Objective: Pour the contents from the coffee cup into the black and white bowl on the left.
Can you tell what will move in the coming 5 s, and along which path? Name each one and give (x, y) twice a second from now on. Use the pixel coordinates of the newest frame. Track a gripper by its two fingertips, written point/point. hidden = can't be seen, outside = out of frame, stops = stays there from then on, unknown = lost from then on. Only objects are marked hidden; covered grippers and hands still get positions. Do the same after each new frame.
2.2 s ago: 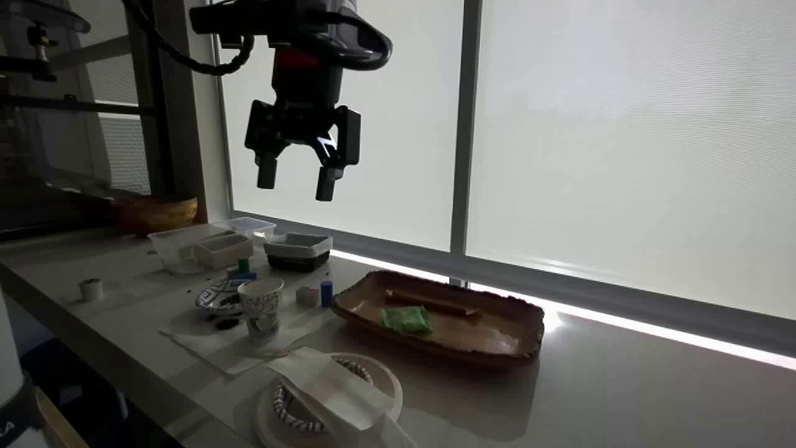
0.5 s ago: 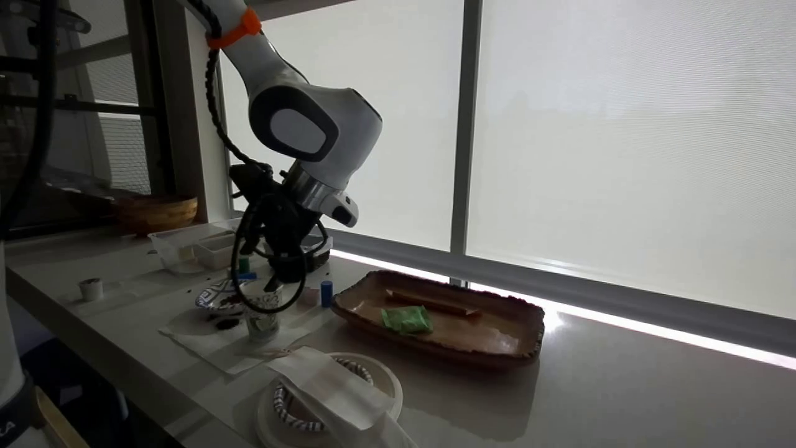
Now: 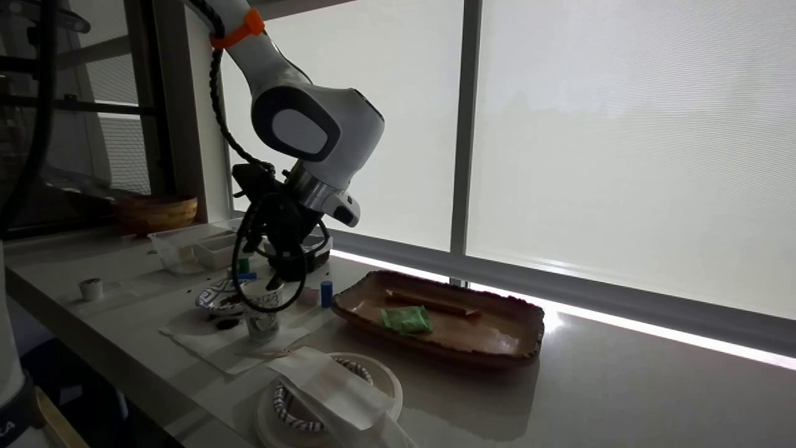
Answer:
patterned paper coffee cup: (261, 310) (261, 310) (261, 310) (261, 310) (261, 310) (261, 310) (260, 310) (261, 308) (262, 303) (264, 293) (259, 270)
gripper: (270, 287)/(249, 253) (259, 289)/(251, 252) (279, 292)/(268, 260) (279, 303)/(257, 273) (282, 306)/(254, 279) (283, 306)/(259, 289) (291, 299)/(263, 281) (286, 299)/(270, 289) (280, 298)/(279, 297) (285, 291)/(284, 290) (280, 263)/(278, 263)

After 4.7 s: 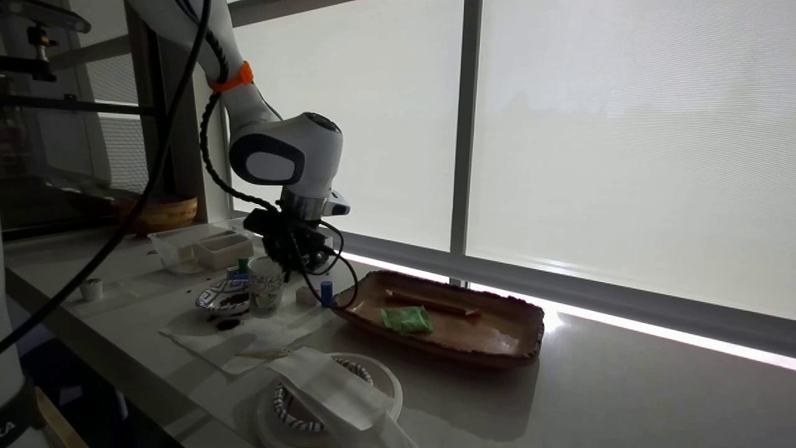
patterned paper coffee cup: (266, 286) (252, 256) (244, 249) (241, 255) (240, 248) (239, 240) (238, 231) (236, 211) (238, 185) (240, 178) (242, 171)
gripper: (286, 280)/(285, 279) (271, 247)/(270, 247) (262, 239)/(261, 239) (259, 243)/(258, 243) (256, 234)/(255, 235) (255, 216)/(254, 217) (251, 218)/(250, 219) (245, 203)/(245, 204) (246, 171)/(245, 172) (246, 167)/(245, 168) (252, 160)/(251, 161)

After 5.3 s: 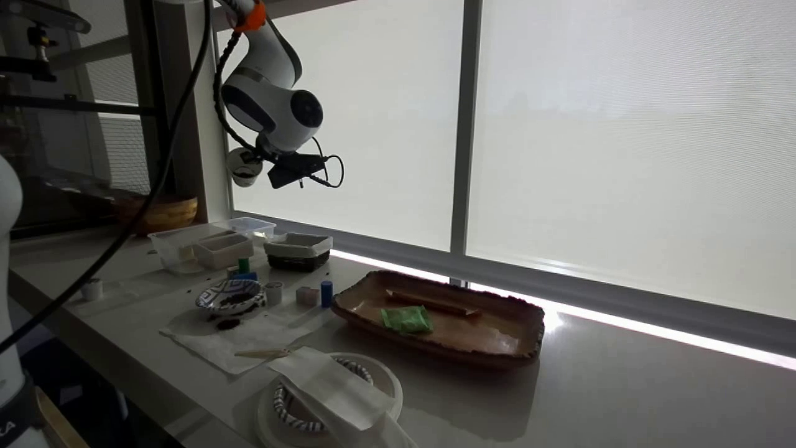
patterned paper coffee cup: (244, 167) (238, 166) (232, 165) (226, 158) (220, 152) (216, 146) (215, 134) (214, 121) (213, 116) stops
gripper: (257, 160)/(256, 161) (253, 165)/(252, 165) (246, 161)/(245, 161) (246, 155)/(244, 155) (235, 142)/(234, 142) (230, 142)/(229, 142) (229, 135)/(228, 135) (232, 113)/(231, 114) stops

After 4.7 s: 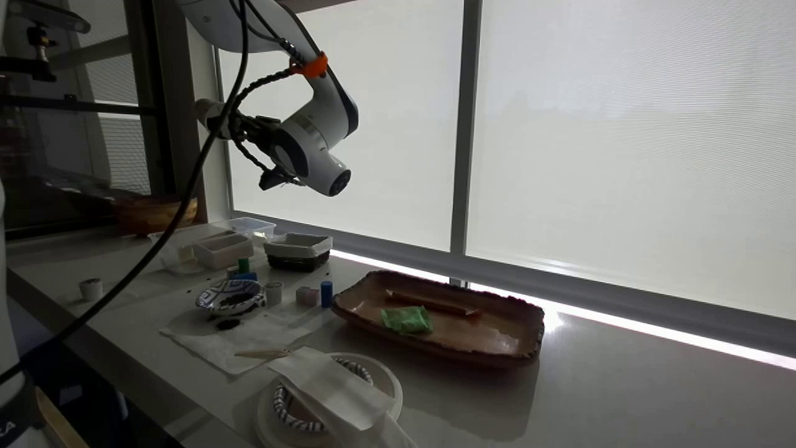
patterned paper coffee cup: (215, 117) (217, 112) (216, 108) (215, 105) (214, 103) (214, 103) (213, 101) (211, 98) (208, 97) (207, 101) (205, 104)
gripper: (235, 115)/(234, 116) (239, 112)/(238, 112) (236, 103)/(235, 103) (235, 102)/(234, 102) (235, 102)/(234, 102) (235, 103)/(234, 103) (233, 101)/(232, 101) (230, 96)/(229, 96) (230, 96)/(228, 97) (229, 99)/(228, 99) (226, 104)/(225, 104)

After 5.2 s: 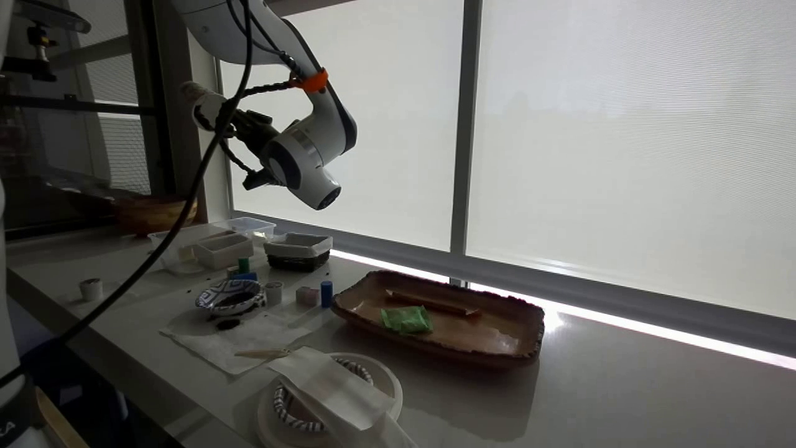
patterned paper coffee cup: (204, 106) (199, 114) (198, 123) (205, 132) (212, 141) (213, 164) (213, 188) (218, 200) (234, 217) (246, 239) (254, 253)
gripper: (224, 106)/(223, 106) (219, 114)/(218, 114) (218, 122)/(216, 122) (221, 130)/(219, 130) (229, 136)/(228, 136) (230, 156)/(229, 156) (232, 178)/(231, 178) (235, 186)/(233, 186) (253, 202)/(252, 203) (263, 222)/(261, 222) (271, 235)/(269, 235)

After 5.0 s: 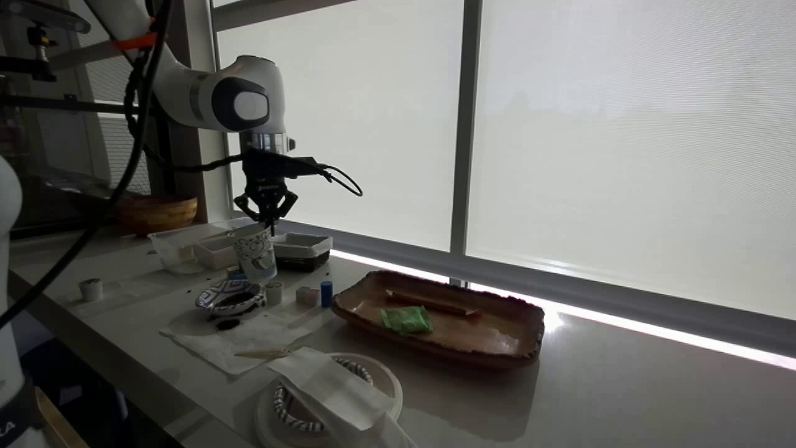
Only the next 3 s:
patterned paper coffee cup: (254, 253) (259, 276) (260, 290) (260, 299) stops
gripper: (271, 235)/(269, 235) (276, 258)/(274, 258) (276, 272)/(275, 272) (276, 277)/(268, 279) (292, 271)/(262, 277) (298, 244)/(260, 249) (268, 218)/(226, 212)

